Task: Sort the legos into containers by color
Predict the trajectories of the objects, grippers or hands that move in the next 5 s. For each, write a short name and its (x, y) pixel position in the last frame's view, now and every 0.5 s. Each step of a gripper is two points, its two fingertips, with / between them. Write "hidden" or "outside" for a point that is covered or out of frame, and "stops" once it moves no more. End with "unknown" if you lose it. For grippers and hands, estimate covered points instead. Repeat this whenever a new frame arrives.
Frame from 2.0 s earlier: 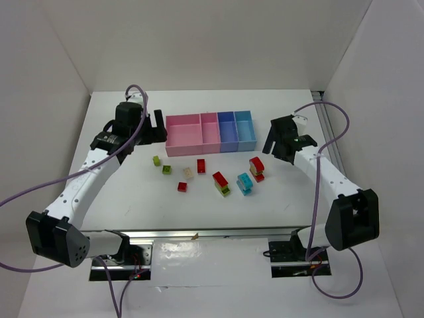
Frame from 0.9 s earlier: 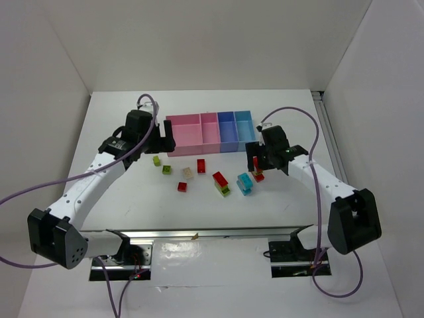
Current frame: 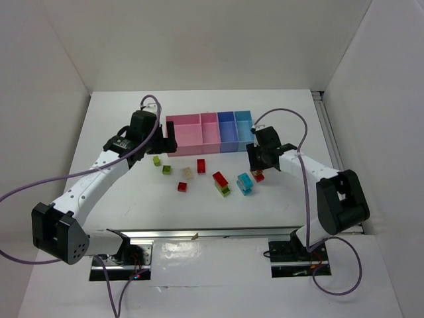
red rounded lego with flower print: (256, 164) (252, 138) (242, 130) (237, 134) (235, 135) (236, 132) (240, 122) (246, 119) (243, 133) (246, 136) hidden
lime green lego brick: (256, 172) (250, 146) (236, 137) (230, 141) (228, 142) (222, 140) (198, 142) (190, 140) (190, 138) (193, 139) (196, 140)
long red lego brick: (258, 176) (250, 150) (233, 142) (226, 147) (225, 149) (218, 148) (194, 148) (186, 147) (187, 145) (190, 147) (193, 148)
robot's left gripper: (153, 145)/(175, 144) (173, 132)/(192, 135) (201, 134)/(205, 146) (214, 141)/(215, 151) (228, 143)/(227, 150) (228, 142)/(228, 145) (194, 143)/(197, 143) (186, 142)/(190, 142) (187, 139)/(191, 139) (191, 140)/(193, 141) (196, 141)/(197, 142)
robot's right gripper: (252, 167)/(262, 165) (250, 141)/(258, 141) (237, 133)/(241, 132) (235, 136)/(237, 133) (232, 139)/(234, 136) (231, 138)/(234, 135) (237, 123)/(243, 124) (243, 120)/(249, 121) (241, 120)/(253, 122) (230, 123)/(241, 121) (206, 151)/(211, 145)

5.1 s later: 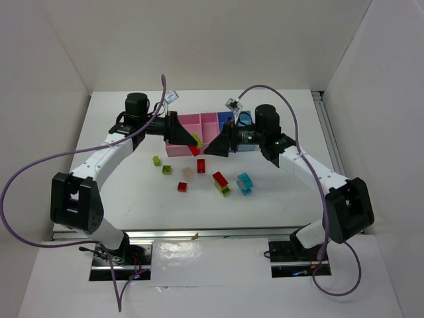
lime green lego brick: (197, 140) (197, 140) (195, 139) (194, 137) (195, 137) (200, 132) (212, 126) (227, 121) (226, 125) (225, 133) (224, 133)
long red lego brick: (193, 148) (193, 149) (193, 148) (192, 147) (193, 144) (191, 141) (191, 132) (194, 119) (204, 116) (220, 112) (244, 112)
robot's left gripper: (197, 142)/(197, 143) (197, 142)/(197, 143) (197, 143)/(197, 144) (198, 141)/(198, 145) (193, 139)/(194, 141) (192, 139)/(192, 140) (187, 130)/(189, 130) (191, 115)/(195, 113) (199, 115)/(203, 113) (223, 105)/(227, 103) (244, 110)/(248, 108)
robot's right gripper: (204, 151)/(209, 145) (199, 148)/(201, 145) (198, 146)/(199, 144) (197, 143)/(198, 141) (199, 141)/(200, 139) (199, 141)/(201, 139) (218, 112)/(221, 111) (230, 124)/(236, 124) (222, 125)/(235, 125) (253, 118)/(266, 121) (275, 122)/(290, 129)

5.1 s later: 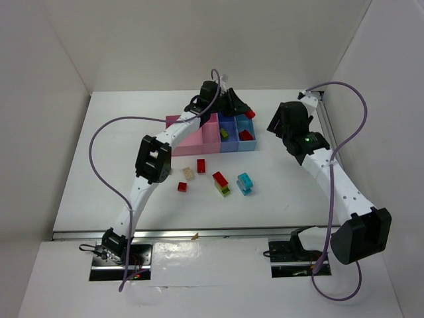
long red lego brick: (248, 113) (248, 117) (245, 125) stops
teal rounded lego with print: (245, 180) (245, 180) (245, 180) (245, 180) (246, 172) (247, 150) (244, 133) (236, 129) (234, 129) (235, 128) (226, 123)
small teal lego brick: (244, 185) (244, 185) (244, 185) (244, 185) (244, 177) (244, 155) (238, 137) (228, 132) (227, 132) (221, 131) (203, 117)
long teal lego brick: (244, 189) (244, 189) (244, 189) (244, 189) (244, 180) (242, 157) (235, 138) (224, 134) (223, 134) (217, 134) (199, 121)
robot's left gripper: (244, 111)/(248, 109) (242, 111)/(252, 106) (236, 116)/(249, 110) (214, 98)/(229, 94) (204, 109)/(220, 104) (200, 108)/(214, 104) (211, 128)/(214, 127) (225, 132)/(223, 130) (228, 136)/(225, 134) (226, 136)/(224, 136) (196, 121)/(197, 117)
robot's right gripper: (275, 123)/(290, 130) (274, 126)/(290, 133) (261, 140)/(279, 146) (233, 174)/(253, 173) (238, 184)/(255, 182) (242, 174)/(249, 173) (242, 136)/(247, 137) (235, 133)/(238, 134) (233, 132)/(236, 133) (232, 133)/(235, 134) (230, 129)/(235, 130)

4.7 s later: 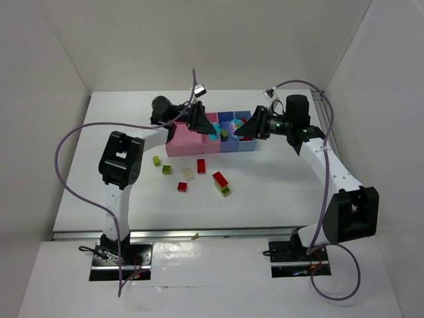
teal rounded lego with print: (237, 128) (220, 119) (213, 115) (210, 127) stops
small teal lego brick: (217, 129) (194, 109) (183, 116) (182, 117) (191, 117) (196, 114) (200, 112) (196, 118) (199, 119) (200, 120) (202, 121)
long teal lego brick: (213, 133) (191, 113) (179, 120) (179, 121) (187, 121) (193, 118) (197, 116) (192, 122) (195, 123) stops
robot's left gripper: (217, 134)/(216, 132) (192, 113)/(194, 111) (181, 121)/(184, 119) (180, 122)/(183, 119) (191, 122)/(191, 120) (197, 123)/(197, 122) (199, 116)/(203, 119) (191, 118)/(196, 122) (194, 119)/(199, 124) stops
robot's right gripper: (235, 132)/(239, 133) (219, 125)/(225, 126) (211, 121)/(217, 121) (205, 121)/(216, 121) (208, 115)/(216, 114) (201, 118)/(206, 117) (210, 112)/(216, 122) (208, 111)/(212, 123) (199, 112)/(202, 124) (196, 114)/(198, 121) (199, 117)/(201, 123)

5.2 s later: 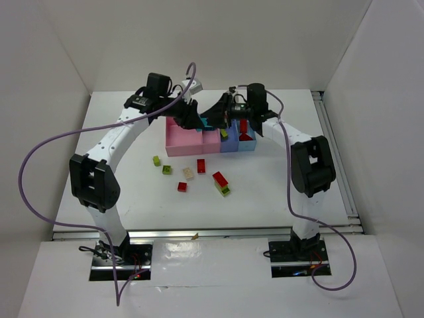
small teal lego brick: (204, 122) (227, 111) (216, 108) (213, 127) (209, 139) (209, 138) (209, 137) hidden hidden hidden (209, 137)
long teal lego brick: (198, 124) (190, 122) (181, 112) (178, 115) (196, 118) (209, 126) (208, 131) hidden hidden (208, 131) (208, 131)
red rectangular lego: (201, 166) (201, 166) (201, 166) (201, 166) (201, 166) (201, 166) (201, 166) (201, 166) (201, 166) (209, 157) (238, 127)
robot's left gripper: (198, 120)/(202, 125) (190, 117)/(194, 121) (182, 108)/(187, 109) (177, 113)/(183, 112) (196, 115)/(202, 115) (206, 124)/(219, 123) (197, 114)/(214, 112) (151, 140)/(172, 135) (144, 163)/(164, 157) (146, 162)/(167, 156) (165, 175)/(186, 174)
robot's right gripper: (202, 116)/(204, 122) (226, 106)/(227, 112) (214, 104)/(218, 108) (210, 125)/(217, 127) (218, 117)/(228, 120) (245, 118)/(258, 123) (222, 155)/(239, 151) (201, 165)/(217, 159) (196, 168)/(211, 163) (198, 168)/(204, 166) (233, 122)/(241, 123)

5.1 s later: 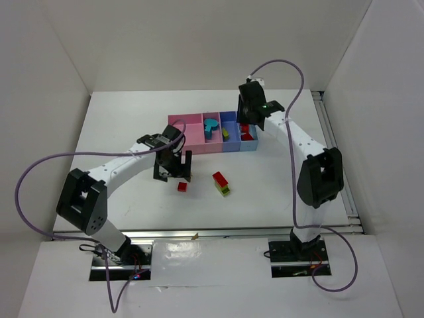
small red square lego: (182, 187) (182, 187) (182, 187) hidden hidden (251, 126) (251, 135) stops
robot's left gripper: (167, 180)/(188, 179) (170, 184)/(191, 185) (173, 187)/(190, 188) (178, 184)/(186, 185) (218, 131)/(226, 132) (247, 130)/(253, 130) (243, 127)/(259, 127) (175, 123)/(195, 121) (157, 165)/(176, 162) (159, 170)/(175, 168) (163, 169)/(170, 168)
robot's right gripper: (241, 119)/(248, 119) (246, 124)/(253, 124) (244, 122)/(257, 123) (249, 109)/(262, 110) (274, 114)/(288, 118) (284, 119)/(297, 125) (286, 119)/(300, 126) (282, 119)/(295, 125) (272, 122)/(285, 128) stops

